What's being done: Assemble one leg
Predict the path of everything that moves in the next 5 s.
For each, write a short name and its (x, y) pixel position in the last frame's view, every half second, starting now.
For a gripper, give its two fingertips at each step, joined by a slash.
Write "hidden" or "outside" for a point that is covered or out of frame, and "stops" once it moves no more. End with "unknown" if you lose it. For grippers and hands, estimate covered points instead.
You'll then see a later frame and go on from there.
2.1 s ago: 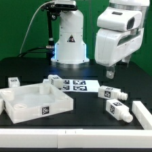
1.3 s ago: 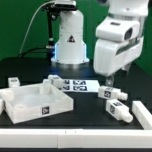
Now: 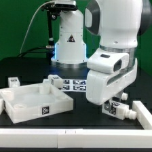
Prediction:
white table leg with tags: (118, 110) (113, 77) (113, 78) (97, 71) (92, 77) (85, 85) (84, 86) stops
gripper: (110, 106)/(115, 102) (106, 74)/(113, 72) (105, 74)/(112, 73) (92, 69)/(99, 68) (84, 74)/(92, 73) (78, 84)/(86, 83) (71, 79)/(88, 77) (51, 66)/(69, 63) (50, 67)/(69, 63) (33, 69)/(52, 63) (29, 71)/(49, 66)

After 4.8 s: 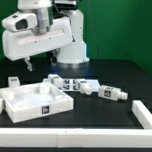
white square tabletop: (35, 101) (35, 101) (35, 101) (35, 101) (35, 101) (35, 101) (36, 100) (44, 104) (59, 110) (76, 115) (98, 116)
white table leg with tags: (14, 82) (14, 82) (14, 82) (14, 82) (14, 82) hidden hidden hidden hidden hidden (0, 71)
gripper: (33, 69)/(52, 63) (9, 79)/(30, 73) (1, 82)/(23, 76) outside/(13, 90) outside/(15, 96) outside/(12, 101) (1, 101)/(2, 101) (14, 100)/(16, 100) (34, 109)/(36, 109) (40, 110)/(42, 111) (60, 113)/(62, 113)

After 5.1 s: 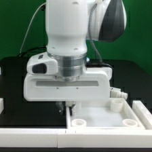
white square tabletop: (103, 116) (111, 116) stops
gripper: (65, 114)/(67, 114) (74, 114)/(76, 114) (74, 114)/(76, 114) (67, 97)/(92, 98) (69, 89)/(94, 90) (59, 73)/(81, 74) (59, 73)/(81, 74) (51, 71)/(72, 71) (50, 73)/(69, 72) (49, 75)/(68, 75) (49, 79)/(67, 78)

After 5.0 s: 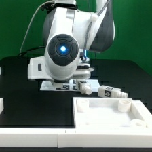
white table leg with tags: (56, 81) (59, 79) (65, 65) (77, 55) (96, 53) (100, 54) (116, 52) (123, 63) (131, 75) (142, 86) (139, 99)
gripper: (49, 79)/(67, 78) (54, 77)/(62, 77) (66, 53)/(76, 53) (68, 55)/(77, 54) (93, 48)/(103, 48) (91, 50)/(102, 50) (109, 45)/(122, 45) (100, 46)/(113, 46) (133, 74)/(146, 73) (136, 76)/(149, 76) (132, 93)/(144, 92)

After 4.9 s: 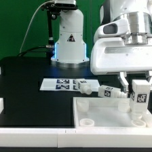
white table leg with tags: (139, 99) (139, 101) (141, 107) (140, 107) (138, 108) (138, 108) (138, 108) (141, 108) stops
gripper: (132, 91)/(145, 91) (132, 94)/(144, 94) (133, 99)/(146, 99) (134, 101)/(146, 101) (127, 98)/outside (126, 96)/outside (129, 100)/outside (135, 99)/(150, 98) (134, 99)/(147, 101) (137, 99)/(147, 102) (129, 99)/outside

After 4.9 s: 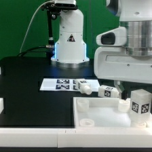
gripper: (128, 99)/outside (129, 100)/outside (133, 101)/outside (137, 100)/(151, 100) (135, 99)/(147, 102) (133, 98)/(147, 104) (128, 98)/outside (126, 102)/outside (134, 101)/(147, 101) (135, 99)/(149, 102) (140, 99)/(147, 104)

